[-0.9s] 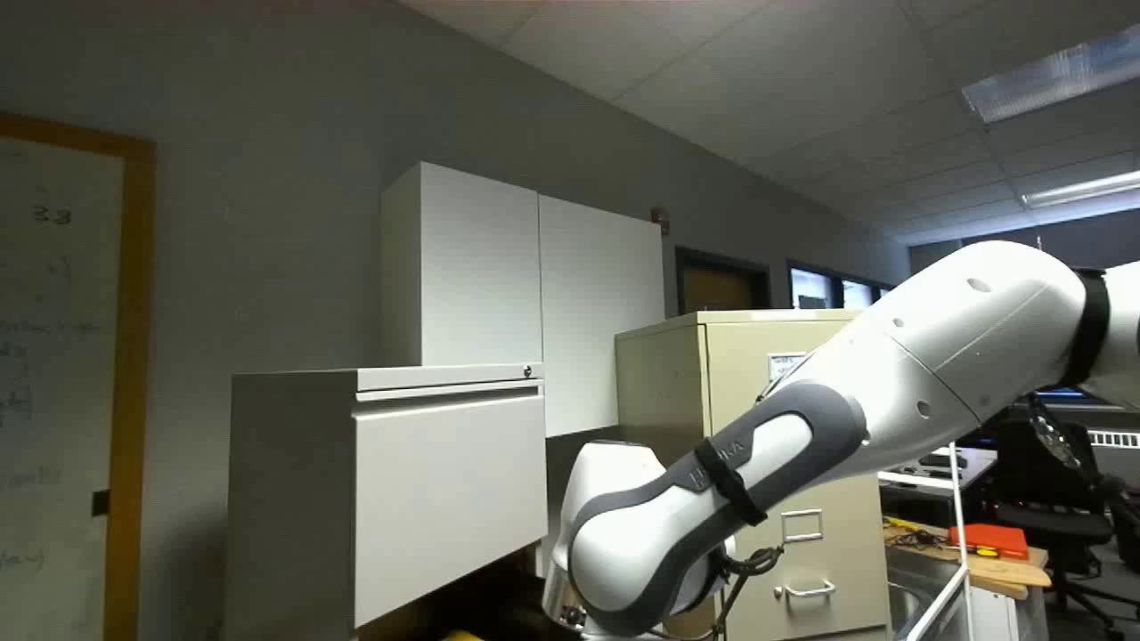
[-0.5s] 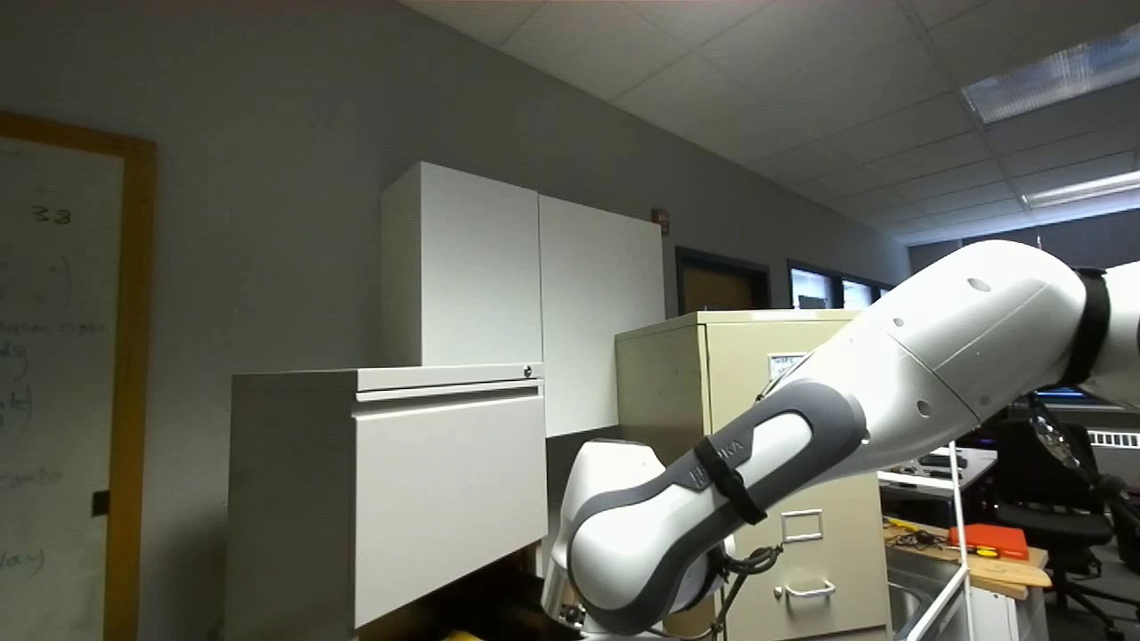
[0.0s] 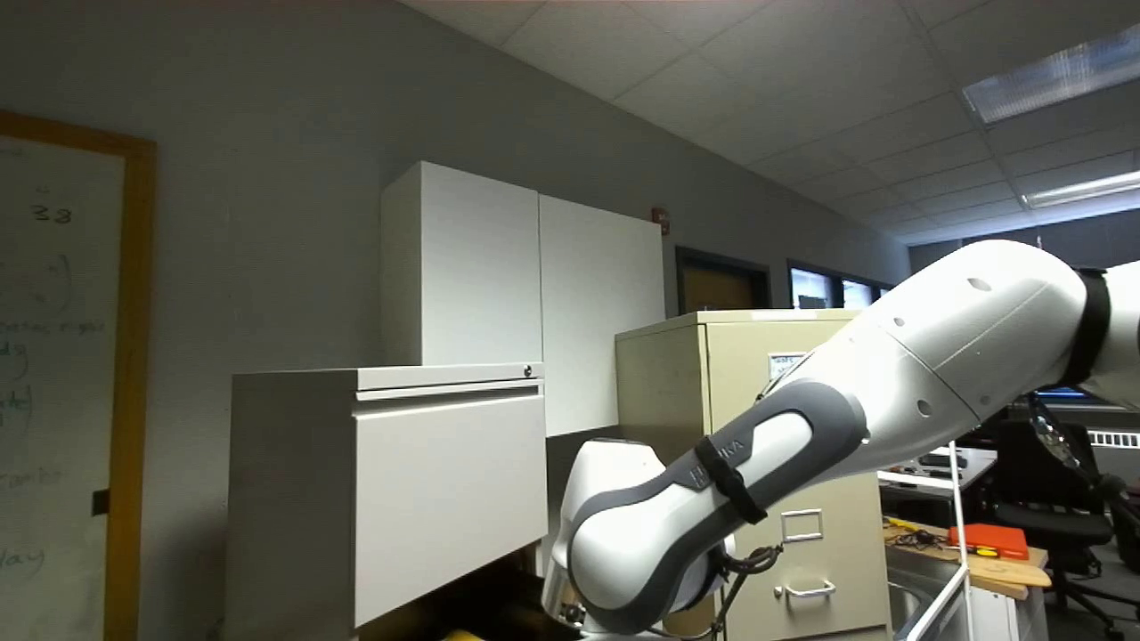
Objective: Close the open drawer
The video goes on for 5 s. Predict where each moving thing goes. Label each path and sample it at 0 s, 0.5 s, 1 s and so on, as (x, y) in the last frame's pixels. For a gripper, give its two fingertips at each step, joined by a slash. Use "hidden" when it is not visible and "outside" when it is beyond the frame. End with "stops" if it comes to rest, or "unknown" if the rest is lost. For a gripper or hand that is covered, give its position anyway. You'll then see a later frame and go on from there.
light gray cabinet drawer: (520, 616) (520, 616) (520, 616) (520, 616) (520, 616) (520, 616) (520, 616) (520, 616) (520, 616) (509, 616) (483, 616)
gripper: outside outside outside outside (623, 633)/(619, 632) (611, 594)/(608, 593) (616, 592)/(613, 591) (632, 595)/(630, 593) (613, 620)/(610, 618) (600, 617)/(597, 615) (558, 604)/(556, 602)

